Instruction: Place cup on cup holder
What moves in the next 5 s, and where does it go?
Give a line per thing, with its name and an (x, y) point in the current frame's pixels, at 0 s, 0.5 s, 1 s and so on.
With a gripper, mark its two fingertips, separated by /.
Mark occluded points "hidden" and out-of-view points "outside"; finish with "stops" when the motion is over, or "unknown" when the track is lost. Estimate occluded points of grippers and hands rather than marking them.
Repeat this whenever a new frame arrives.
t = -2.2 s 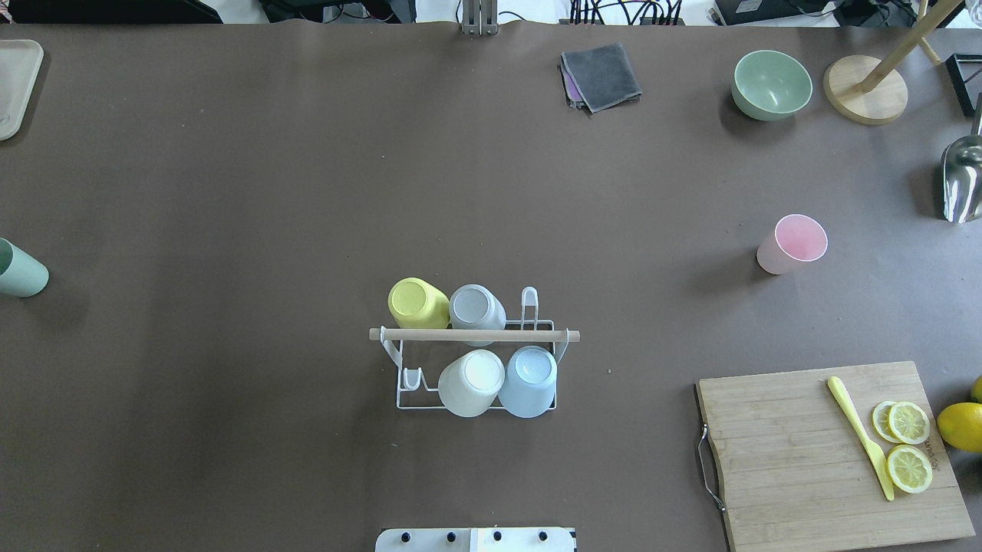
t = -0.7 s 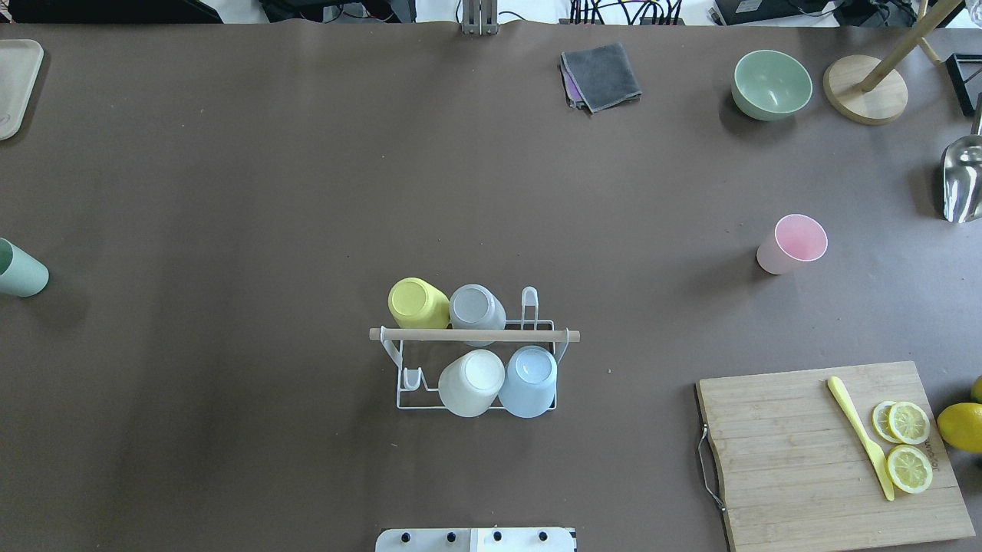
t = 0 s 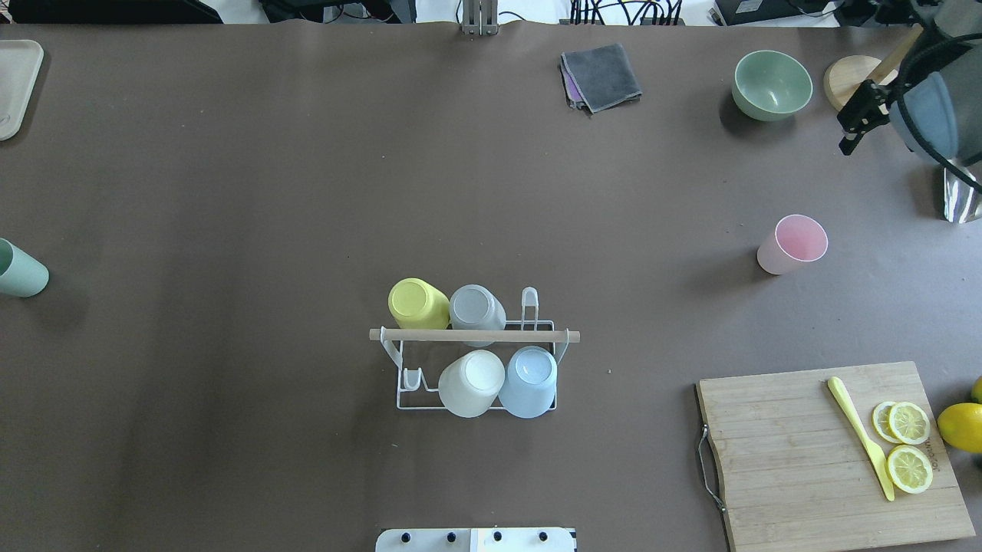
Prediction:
robot's left gripper: outside outside outside outside outside/(2, 207) (39, 174)/(52, 235) (36, 194)/(19, 250) (41, 219)/(16, 271) (37, 239)/(13, 291) (26, 248)/(0, 300) (38, 261)/(11, 312)
robot's right gripper: (846, 152)/(908, 148) (773, 173)/(830, 162) (768, 207)/(821, 186) (766, 204)/(816, 175) (759, 202)/(808, 174) (753, 214)/(801, 187) (762, 226)/(808, 197) (765, 234)/(809, 205) (768, 241)/(810, 212) (765, 246)/(806, 217) (765, 257)/(806, 228)

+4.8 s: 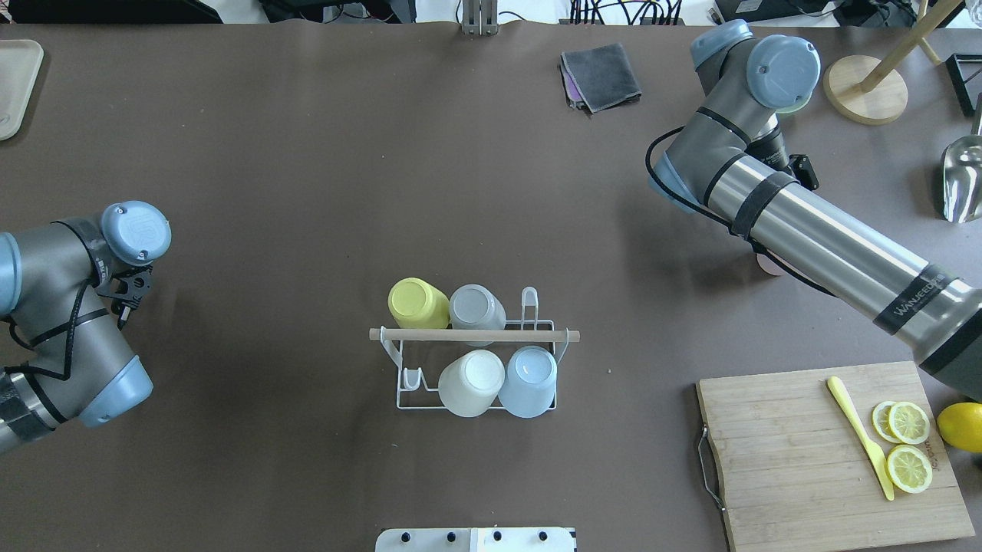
robot's left gripper: (31, 255)/(4, 306) (41, 264)/(13, 314) (34, 250)/(5, 301) (32, 245)/(3, 295) (29, 245)/(1, 295) (14, 250)/outside (6, 253)/outside outside outside outside outside
robot's right gripper: (763, 252)/(805, 224) (768, 262)/(808, 233) (768, 271)/(808, 240) (774, 271)/(812, 239) (773, 274)/(811, 242) (776, 276)/(813, 243) (779, 274)/(811, 245) (779, 270)/(808, 244) (774, 259)/(801, 232) (760, 238)/(787, 212) (734, 220)/(763, 196)

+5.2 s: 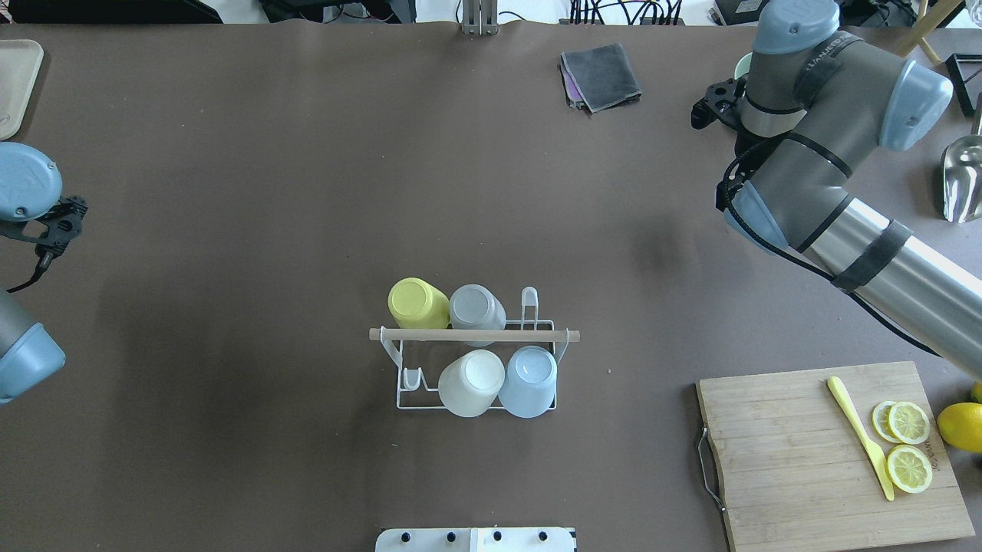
pink cup: hidden (753, 186) (755, 159) (731, 136) (703, 120) (669, 114) (633, 122) (604, 133) (570, 171) (554, 217) (546, 246)
mint green cup: hidden hidden (16, 112) (75, 110) (124, 125) (202, 194) (248, 247) (303, 282) (366, 333) (378, 342) (387, 349)
robot's left gripper: outside outside outside/(0, 130) (77, 89)/(87, 139) (130, 97)/(146, 147) (223, 169)/(235, 222) (277, 224)/(284, 283) (360, 277)/(368, 334) (392, 315)/(400, 371) (406, 320)/(414, 373) (409, 324)/(417, 378)
robot's right gripper: (729, 215)/(759, 193) (727, 204)/(760, 189) (730, 172)/(764, 157) (705, 149)/(737, 131) (683, 135)/(712, 113) (649, 134)/(673, 106) (606, 143)/(628, 110) (564, 162)/(586, 129) (533, 199)/(558, 165) (516, 256)/(542, 216) (517, 258)/(546, 217)

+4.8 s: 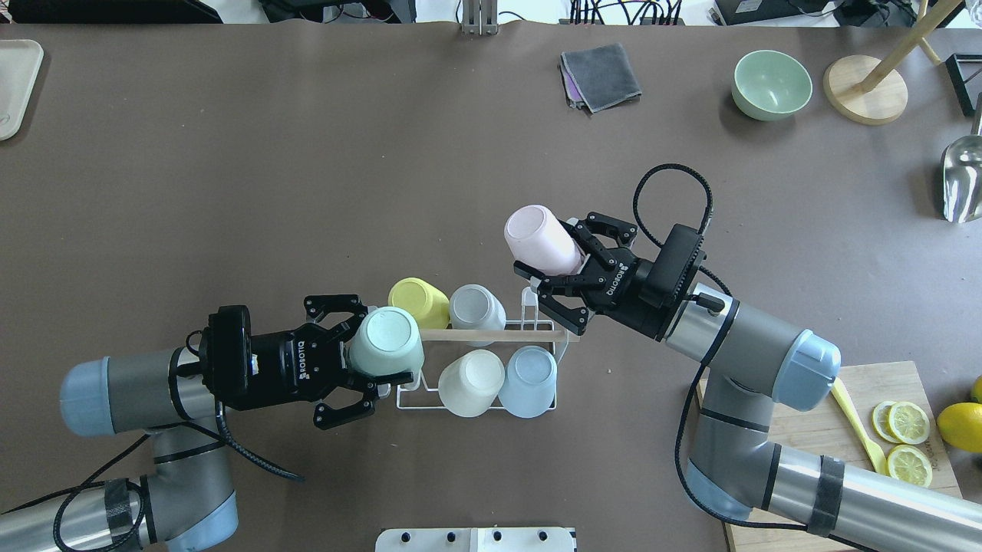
pink cup: (545, 244) (548, 250) (550, 257) (546, 262) (542, 268) (538, 274) (537, 284) (535, 294) (533, 301) stops
mint green cup: (385, 347) (390, 354) (395, 360) (398, 362) (402, 364) (405, 365) (407, 373) (410, 380) stops
robot's left gripper: (408, 321)/(416, 375) (413, 327)/(420, 382) (418, 334)/(425, 389) (424, 337)/(431, 392) (428, 337)/(435, 392) (424, 330)/(432, 399) (421, 327)/(430, 403) (419, 324)/(429, 401) (398, 278)/(413, 356) (339, 192)/(364, 259) (241, 182)/(274, 235)
robot's right gripper: (516, 260)/(543, 219) (518, 258)/(548, 217) (519, 272)/(550, 232) (516, 288)/(547, 247) (509, 287)/(540, 248) (507, 285)/(539, 247) (504, 287)/(536, 248) (505, 292)/(540, 248) (515, 293)/(558, 239) (577, 313)/(614, 252) (689, 321)/(715, 272)

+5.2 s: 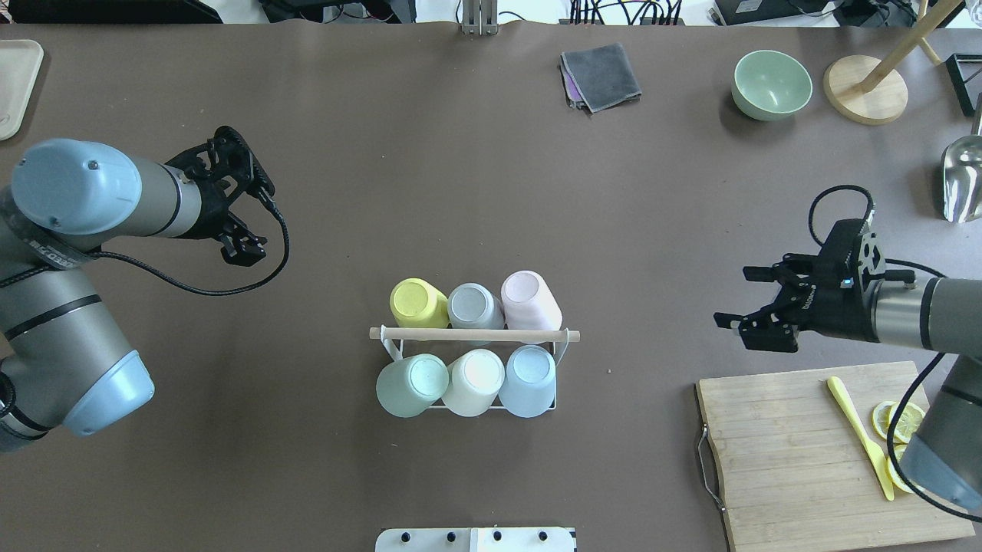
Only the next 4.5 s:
robot's left gripper: (215, 194)/(249, 245) (131, 198)/(177, 240) outside/(7, 226) outside outside outside outside outside stops
robot's right gripper: (739, 310)/(768, 272) (884, 269)/(927, 266) (978, 300)/outside outside outside outside outside outside outside outside

